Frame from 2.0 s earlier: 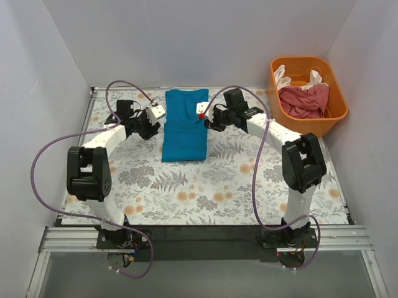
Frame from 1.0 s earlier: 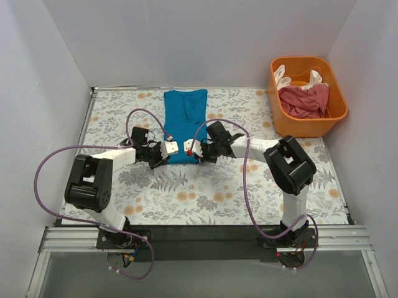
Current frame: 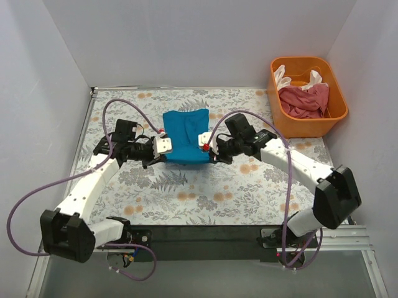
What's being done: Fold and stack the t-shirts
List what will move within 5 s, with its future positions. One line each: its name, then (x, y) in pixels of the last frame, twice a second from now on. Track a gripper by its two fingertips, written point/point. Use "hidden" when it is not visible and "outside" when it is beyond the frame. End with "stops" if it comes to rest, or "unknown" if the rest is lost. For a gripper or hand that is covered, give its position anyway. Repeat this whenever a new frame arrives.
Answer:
teal t-shirt: (186, 137) (187, 157) (187, 157) (186, 155) (185, 153) (185, 153) (188, 164) (190, 173) stops
robot's left gripper: (166, 158)/(167, 160) (163, 157)/(163, 158) (163, 136)/(163, 137) (163, 135)/(163, 136) (156, 125)/(161, 129) (167, 127)/(174, 133) (180, 140)/(184, 148) (182, 154)/(185, 165) (185, 151)/(188, 160) (188, 155)/(189, 156) (191, 152)/(191, 153)
robot's right gripper: (209, 161)/(209, 161) (208, 157)/(208, 157) (203, 136)/(203, 136) (202, 137)/(202, 137) (207, 133)/(209, 125) (205, 126)/(206, 125) (207, 128)/(207, 127) (208, 139)/(209, 138) (200, 144)/(200, 143) (197, 151)/(197, 150) (196, 153)/(196, 152)

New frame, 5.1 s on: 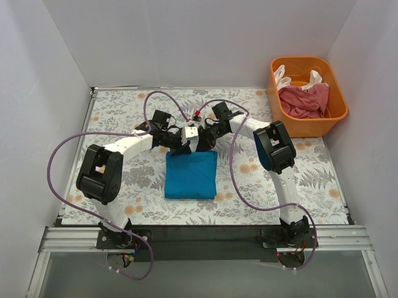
teal t-shirt: (191, 175) (191, 174) (191, 174) (192, 174) (192, 174) (192, 174) (192, 174) (191, 174) (193, 171) (193, 171) (179, 160)
robot's left gripper: (191, 152)/(191, 153) (193, 150)/(193, 151) (196, 146)/(196, 148) (193, 148)/(193, 150) (188, 140)/(190, 147) (189, 154)/(196, 157) (186, 164)/(192, 161) (183, 193)/(190, 188) (179, 170)/(184, 166) (187, 161)/(202, 163) (174, 162)/(190, 161)
robot's right gripper: (195, 153)/(196, 152) (195, 155)/(196, 154) (195, 156)/(196, 155) (195, 157)/(196, 155) (195, 142)/(199, 133) (203, 141)/(206, 135) (202, 160)/(204, 158) (203, 194)/(205, 193) (209, 172)/(213, 170) (222, 148)/(233, 142) (246, 141)/(258, 137)

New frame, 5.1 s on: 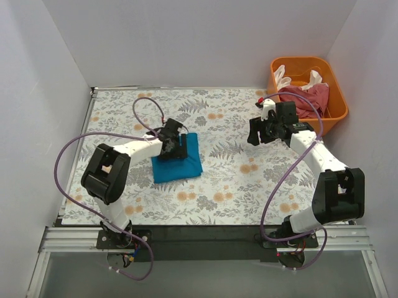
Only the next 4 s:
teal t-shirt: (177, 158) (119, 136) (114, 132) (111, 131) (111, 131) (112, 120) (110, 105) (109, 101) (108, 102)
robot's left gripper: (166, 158)/(182, 156) (111, 138)/(126, 139) (103, 127)/(117, 130) (101, 134)/(117, 134) (108, 158)/(122, 157) (107, 139)/(120, 136) (108, 123)/(121, 121) (109, 121)/(125, 119) (137, 111)/(156, 114)
robot's right gripper: (248, 140)/(260, 136) (249, 140)/(261, 136) (248, 138)/(259, 134) (247, 137)/(258, 132) (246, 137)/(258, 132) (246, 137)/(257, 133) (245, 138)/(256, 134) (243, 134)/(255, 130) (248, 129)/(261, 121)

